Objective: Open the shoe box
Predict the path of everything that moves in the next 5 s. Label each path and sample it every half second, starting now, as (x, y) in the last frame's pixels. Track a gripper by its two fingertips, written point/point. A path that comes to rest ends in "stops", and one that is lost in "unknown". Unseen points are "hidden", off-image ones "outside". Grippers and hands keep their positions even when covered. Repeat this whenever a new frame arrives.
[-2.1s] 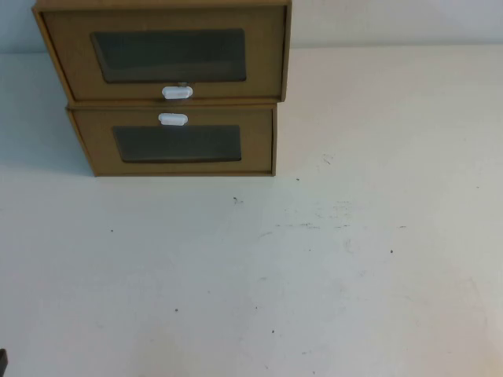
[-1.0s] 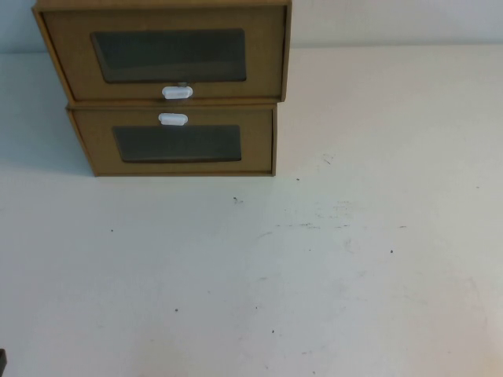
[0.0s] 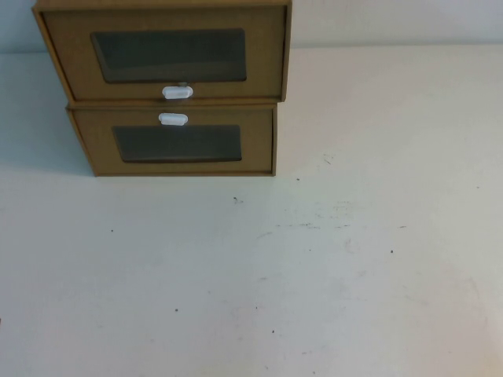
left gripper: outside (0, 286)/(5, 292) outside outside outside (116, 0)/(120, 2) stops

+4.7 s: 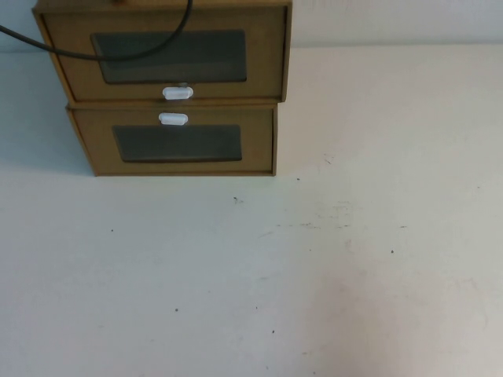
brown cardboard shoe box with windowed drawer: (177, 140) (178, 141) (178, 142) (180, 146) stops
left gripper: (116, 0)/(120, 2) (118, 0)/(121, 2) (119, 0)/(122, 2) (124, 2)/(125, 6) (129, 4)/(127, 9) stops
right gripper: outside (387, 187)/(371, 210) (266, 159)/(258, 186) (191, 118)/(186, 147) (177, 91)/(171, 120) (194, 101)/(188, 129) (194, 109)/(190, 136) (184, 93)/(181, 119) (176, 95)/(174, 119) (176, 95)/(175, 115) (176, 95)/(175, 110)

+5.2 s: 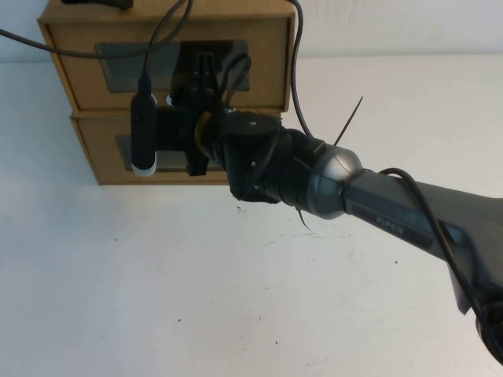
brown cardboard shoe box with windowed drawer: (171, 57) (171, 57) (171, 57) (173, 56) (176, 56) (176, 57) (176, 58) (176, 58) (178, 59) (184, 64) (191, 71)
brown cardboard shoe box with windowed drawer: (181, 149) (181, 149) (181, 148) (182, 147) (183, 146) (184, 148) (184, 150) (184, 151) (185, 151) (190, 157) (196, 167)
left gripper: (129, 4)/(127, 9) (129, 4)/(127, 9) (129, 4)/(127, 9) (131, 2)/(128, 7) (133, 1)/(130, 5) (135, 3)/(132, 7) (135, 4)/(132, 9) (135, 5)/(132, 9) (137, 4)/(134, 8) (139, 2)/(136, 7) outside
right gripper: (175, 96)/(174, 108) (174, 96)/(174, 106) (171, 97)/(171, 106) (183, 102)/(182, 115) (196, 107)/(193, 124) (191, 104)/(188, 123) (186, 101)/(184, 117) (186, 99)/(184, 110) (188, 104)/(187, 112) (195, 116)/(194, 124) (203, 130)/(201, 139)

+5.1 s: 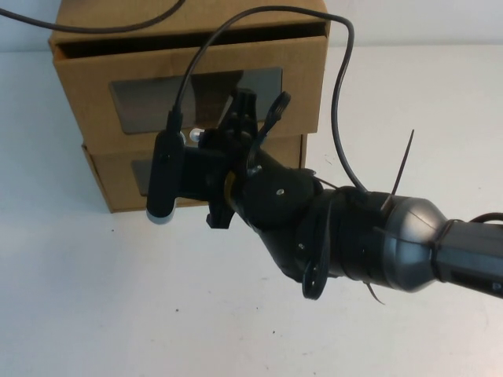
brown cardboard shoe box with windowed drawer: (193, 73) (193, 73) (197, 73) (209, 89) (215, 119) (222, 132) (220, 140) stops
right gripper: (204, 133)/(203, 141) (204, 133)/(203, 141) (211, 132)/(209, 141) (228, 163)/(226, 172) (243, 220)/(240, 229) (252, 236)/(250, 246) (265, 246)/(256, 271) (330, 194)/(311, 238) (385, 71)/(368, 110) outside outside

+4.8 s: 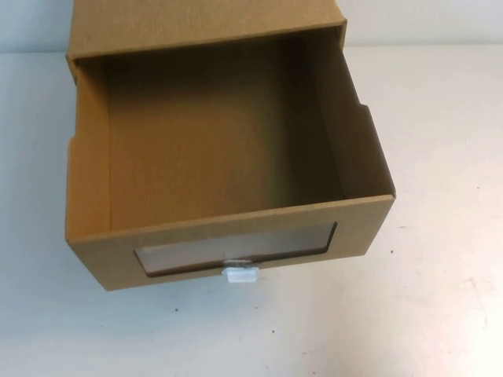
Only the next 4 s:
left gripper: outside outside (18, 326)/(30, 329) (19, 327)/(31, 329) (20, 328)/(32, 330) (21, 329)/(33, 331) (15, 327)/(27, 329) (6, 322)/(18, 326) outside

